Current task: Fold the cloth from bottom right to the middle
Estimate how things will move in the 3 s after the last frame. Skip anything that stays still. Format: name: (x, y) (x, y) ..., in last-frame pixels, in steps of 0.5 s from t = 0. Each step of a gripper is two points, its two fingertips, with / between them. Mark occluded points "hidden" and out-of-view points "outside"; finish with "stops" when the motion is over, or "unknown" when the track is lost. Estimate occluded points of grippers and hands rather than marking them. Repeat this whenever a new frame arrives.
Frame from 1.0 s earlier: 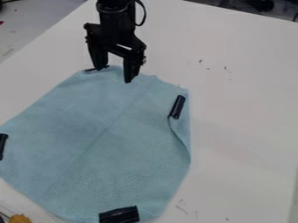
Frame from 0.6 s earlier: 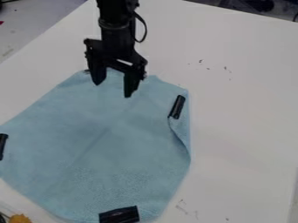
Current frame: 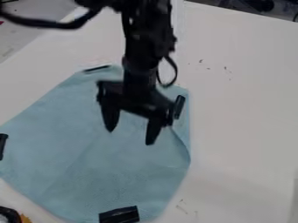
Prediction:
light blue cloth: (99, 145) (99, 145) (98, 144) (97, 143) (97, 130) (97, 117) (96, 118)
black robot gripper: (110, 132)/(149, 145) (115, 193)/(157, 206) (115, 204)/(146, 213) (115, 216)/(136, 220) (119, 172)/(132, 174) (122, 125)/(129, 127) (115, 121)/(122, 123)

